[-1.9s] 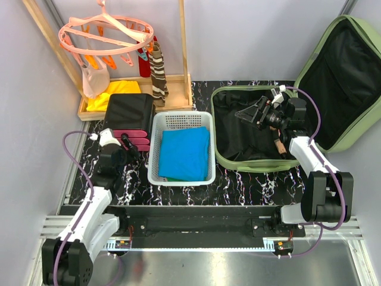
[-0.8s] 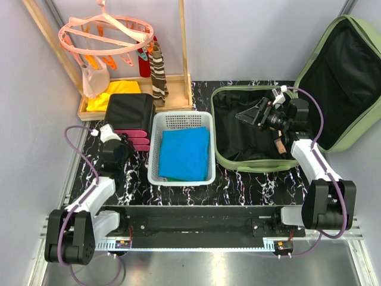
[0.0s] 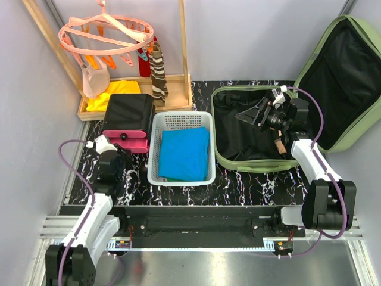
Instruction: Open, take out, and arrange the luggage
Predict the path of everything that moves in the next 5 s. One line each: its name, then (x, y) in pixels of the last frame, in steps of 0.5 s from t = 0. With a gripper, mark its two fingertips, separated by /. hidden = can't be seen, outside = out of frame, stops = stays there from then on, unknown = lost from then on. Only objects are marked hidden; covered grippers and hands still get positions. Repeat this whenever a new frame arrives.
round foundation bottle: (273, 121) hidden (273, 121) (273, 121) (273, 121) (273, 121) (276, 124) (273, 121) (263, 120) (221, 123) (204, 128)
robot's left gripper: (124, 153)/(128, 151) (123, 157)/(127, 155) (119, 162)/(129, 155) (112, 164)/(127, 152) (102, 147)/(121, 137) (99, 141)/(121, 134) (97, 132)/(120, 126) (94, 129)/(117, 123) (118, 124)/(138, 124) (171, 124)/(184, 128) (189, 122)/(199, 123)
robot's right gripper: (237, 116)/(243, 120) (237, 117)/(243, 121) (246, 114)/(256, 119) (266, 109)/(280, 113) (267, 116)/(278, 118) (268, 119)/(278, 121) (273, 125)/(281, 126) (275, 126)/(281, 126) (264, 110)/(269, 111) (216, 125)/(218, 124) (201, 133)/(201, 130)

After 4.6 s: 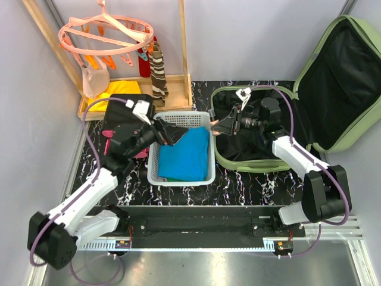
round foundation bottle: (214, 123) (203, 129) (200, 132) (199, 134) (185, 129) (138, 134) (131, 143) (131, 142) (130, 145) (129, 150) (129, 151)
robot's left gripper: (176, 124)/(188, 128) (191, 122)/(201, 123) (201, 119)/(205, 119) (204, 121)/(206, 121) (189, 116)/(192, 116) (128, 127)/(130, 125) (125, 137)/(127, 135) (125, 134)/(127, 132) (125, 136)/(127, 134) (124, 141)/(126, 139) (123, 144)/(125, 142)
robot's right gripper: (212, 127)/(214, 125) (200, 134)/(201, 131) (198, 137)/(199, 134) (198, 137)/(199, 134) (199, 138)/(203, 131) (204, 131)/(212, 122) (208, 135)/(215, 124) stops

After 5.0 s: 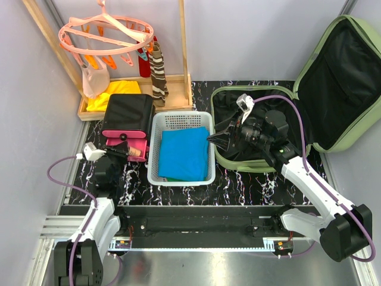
robot's left gripper: (123, 144)/(125, 142) (120, 144)/(126, 136) (115, 145)/(123, 134) (106, 144)/(117, 131) (115, 156)/(127, 144) (110, 141)/(126, 131) (105, 140)/(120, 127) (100, 138)/(115, 123) (94, 140)/(110, 125) (91, 138)/(107, 122) (90, 138)/(106, 122)
robot's right gripper: (207, 138)/(214, 127) (207, 138)/(214, 127) (207, 138)/(214, 127) (207, 138)/(214, 127) (208, 135)/(217, 126) (246, 121)/(260, 124) (260, 128)/(274, 136) (273, 141)/(288, 148) (276, 145)/(291, 149) (279, 141)/(285, 142) (278, 144)/(285, 145)

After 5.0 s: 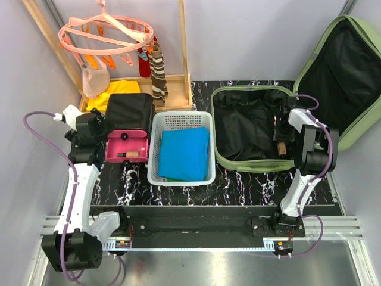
square foundation bottle with black pump: (282, 149) (282, 108) (235, 113) (216, 120) (200, 128) (198, 134) (191, 136) (148, 141) (125, 145) (125, 147) (127, 147)
robot's left gripper: (90, 138)/(106, 122) (88, 117)/(110, 108) (135, 112)/(155, 112) (175, 127)/(191, 134) (189, 124)/(204, 130) (196, 124)/(206, 128) (200, 127)/(205, 129) (146, 127)/(151, 125) (118, 147)/(121, 142) (118, 149)/(118, 143) (123, 147)/(123, 142)
robot's right gripper: (278, 144)/(285, 145) (280, 99)/(286, 100) (234, 103)/(239, 105) (205, 111)/(208, 113) (198, 118)/(201, 118) (197, 120)/(200, 121) (198, 122)/(202, 123) (208, 116)/(219, 115) (207, 118)/(218, 118) (208, 121)/(219, 121) (209, 122)/(219, 122)

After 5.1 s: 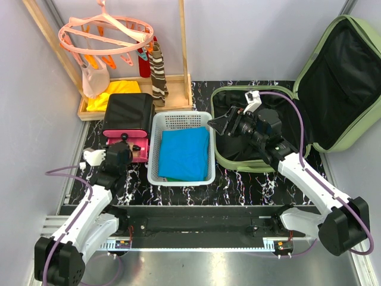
pink middle drawer: (127, 150) (127, 150) (127, 152) (127, 152) (127, 152) (127, 152) (127, 152) (127, 151) (127, 148) (128, 144) (129, 141)
square foundation bottle with black pump: (128, 147) (129, 147) (133, 148) (133, 148) (134, 148) (134, 148) (134, 148) (134, 146) (135, 141) (135, 137) hidden
robot's left gripper: (123, 147)/(123, 142) (124, 148)/(124, 142) (123, 151)/(124, 141) (121, 148)/(123, 141) (114, 144)/(117, 135) (122, 156)/(128, 145) (126, 163)/(134, 151) (127, 163)/(136, 151) (127, 155)/(137, 144) (128, 147)/(137, 138) (128, 140)/(137, 131)

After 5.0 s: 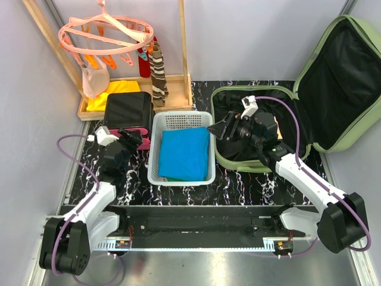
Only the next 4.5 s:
robot's left gripper: (128, 139)/(138, 130) (131, 140)/(143, 131) (123, 141)/(138, 133) (119, 163)/(130, 152) (120, 159)/(129, 149) (120, 156)/(130, 146) (121, 155)/(129, 146) (128, 155)/(135, 148) (131, 153)/(136, 148) (134, 152)/(137, 149)

